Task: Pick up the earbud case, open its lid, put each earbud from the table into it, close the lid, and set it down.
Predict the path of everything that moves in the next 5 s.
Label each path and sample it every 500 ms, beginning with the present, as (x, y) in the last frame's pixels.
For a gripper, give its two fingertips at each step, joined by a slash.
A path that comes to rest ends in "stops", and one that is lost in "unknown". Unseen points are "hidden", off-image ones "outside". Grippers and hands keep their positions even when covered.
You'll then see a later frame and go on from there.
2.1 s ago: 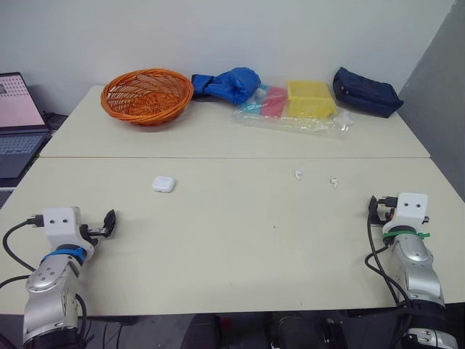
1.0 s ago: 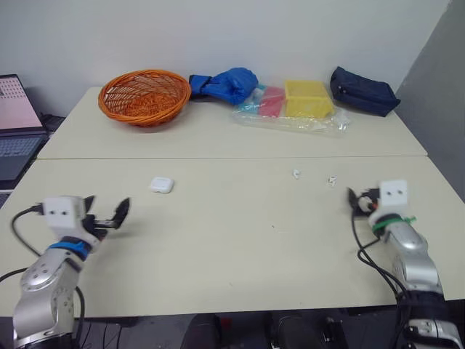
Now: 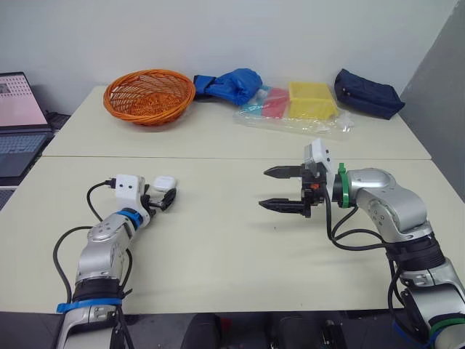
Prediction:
white earbud case: (163, 185) (187, 176) (210, 167) (233, 159) (237, 156) (238, 155) (240, 160) (242, 170) (240, 172) (237, 172) (235, 172)
left gripper: (150, 185)/(175, 188) (178, 171)/(196, 183) (207, 158)/(217, 178) (236, 144)/(238, 173) (240, 142)/(240, 170) (241, 141)/(242, 171) (236, 139)/(237, 172) (227, 136)/(226, 173) (229, 140)/(227, 174) (234, 146)/(231, 176) (239, 153)/(235, 178)
right gripper: (259, 203)/(263, 173) (248, 193)/(253, 166) (237, 183)/(243, 160) (226, 172)/(232, 153) (221, 171)/(228, 156) (222, 168)/(229, 157) (227, 172)/(233, 162) (232, 180)/(240, 168) (231, 182)/(239, 170) (229, 182)/(237, 170) (226, 182)/(235, 170)

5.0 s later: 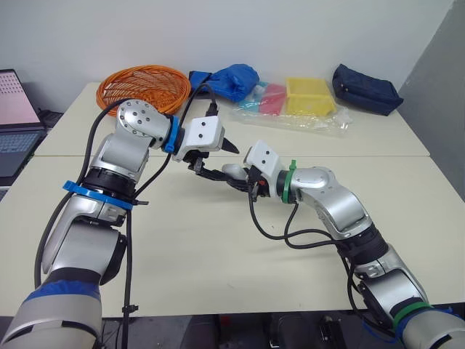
white earbud case: (235, 172) (237, 172) (238, 170) (239, 168) (241, 163) (243, 161) (246, 161) (223, 144) (209, 136) stops
left gripper: (239, 153)/(235, 178) (237, 165)/(235, 177) (237, 165)/(238, 176) (236, 165)/(242, 175) (237, 161)/(245, 170) (238, 160)/(246, 170) (243, 162)/(251, 171) (220, 146)/(230, 154) (207, 138)/(217, 145) stops
right gripper: (226, 182)/(235, 170) (228, 181)/(237, 169) (238, 174)/(247, 154) (248, 167)/(256, 139) (247, 166)/(255, 133) (247, 162)/(255, 131) (249, 157)/(257, 128) (275, 165)/(291, 148) (286, 171)/(306, 165) (292, 175)/(302, 172) (295, 177)/(302, 174)

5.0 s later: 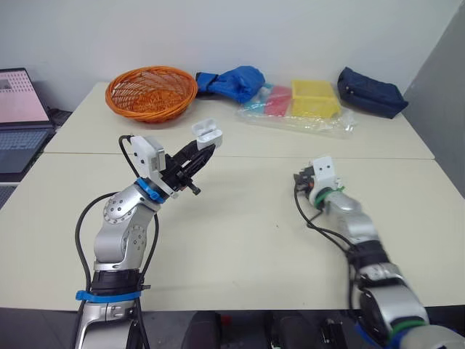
white earbud case: (208, 135) (209, 146) (219, 145) (219, 145) (218, 145) (217, 144) (217, 144) (221, 144) (223, 143) stops
white earbud: hidden (368, 223) (393, 230) (399, 233) (403, 235) (403, 236) (383, 222) (288, 150) (242, 124) (229, 129) (219, 135)
left gripper: (206, 137)/(216, 145) (207, 148)/(217, 155) (217, 146)/(227, 154) (216, 147)/(227, 154) (216, 147)/(226, 154) (215, 146)/(225, 154) (215, 146)/(225, 153) (219, 146)/(229, 153) (220, 145)/(231, 152) stops
right gripper: (295, 177)/(302, 174) (363, 228)/(364, 220) (387, 236)/(387, 226) (393, 240)/(392, 225) (397, 244)/(396, 229) (398, 243)/(397, 231) (380, 228)/(381, 218) (284, 158)/(289, 147) (237, 131)/(245, 120) (223, 134)/(231, 125) (213, 137)/(221, 129)

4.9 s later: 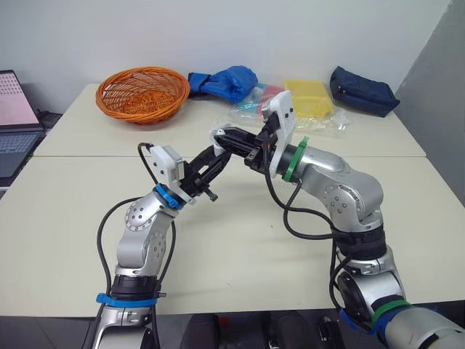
white earbud case: (223, 140) (223, 140) (224, 139) (222, 140) (221, 141) (220, 141) (222, 142) (223, 148) stops
white earbud: (219, 134) (219, 139) (219, 140) (218, 142) (217, 143) (217, 143) (218, 144) (219, 150) stops
white earbud: hidden hidden (333, 182) hidden (333, 182) (333, 182) (335, 185) (390, 226) (399, 232) (402, 232) (407, 235)
left gripper: (221, 142)/(232, 149) (221, 142)/(232, 150) (220, 141)/(231, 148) (219, 143)/(229, 150) (218, 143)/(228, 151) (217, 144)/(228, 151) (219, 145)/(229, 152) (220, 151)/(231, 158) stops
right gripper: (214, 137)/(221, 129) (211, 140)/(224, 128) (240, 127)/(254, 111) (295, 156)/(316, 145) (317, 174)/(341, 170) (326, 182)/(338, 179) (328, 187)/(337, 183) (387, 231)/(388, 223) (397, 237)/(396, 228) (399, 239)/(396, 225) (404, 244)/(399, 227)

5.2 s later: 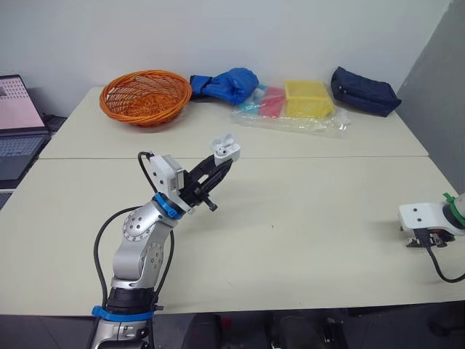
white earbud case: (225, 149) (225, 149) (225, 149) (227, 149) (230, 148) (234, 147) (236, 147) (236, 147) (243, 151) (249, 159) (243, 164)
white earbud: (222, 151) (222, 151) (222, 151) (223, 151) (227, 150) (230, 149) (232, 148) (232, 148) (238, 153) (243, 157) hidden
white earbud: (408, 236) (407, 235) (406, 235) (384, 222) (330, 189) (276, 156) (244, 139) (243, 143) (250, 150) (256, 154) hidden
left gripper: (222, 152)/(232, 159) (222, 152)/(232, 159) (222, 152)/(232, 159) (224, 152)/(234, 159) (227, 151)/(237, 158) (231, 150)/(241, 157) (233, 149)/(242, 157) (233, 149)/(242, 157) (239, 154)/(248, 162) (245, 158)/(253, 168) (240, 163)/(247, 171)
right gripper: (406, 246)/(400, 229) (405, 244)/(401, 230) (404, 242)/(402, 231) (382, 227)/(381, 219) (327, 194)/(329, 185) (271, 160)/(276, 152) (242, 141)/(250, 131) (252, 144)/(261, 129) (245, 137)/(253, 128) (243, 139)/(248, 134) (255, 142)/(260, 132)

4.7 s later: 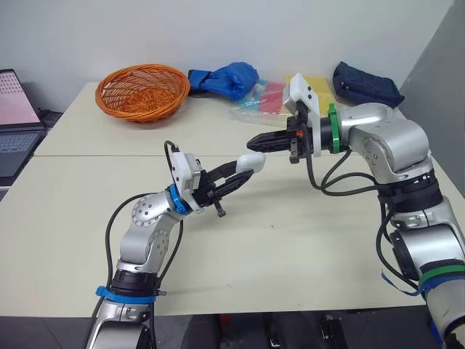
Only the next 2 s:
white earbud case: (251, 163) (238, 165) (240, 203) (230, 205) (232, 206)
left gripper: (246, 160)/(254, 170) (235, 165)/(243, 171) (239, 200)/(243, 204) (228, 200)/(231, 204) (144, 191)/(163, 213)
right gripper: (246, 145)/(251, 140) (261, 140)/(265, 127) (273, 217)/(277, 180) (270, 211)/(275, 177) (285, 208)/(287, 174)

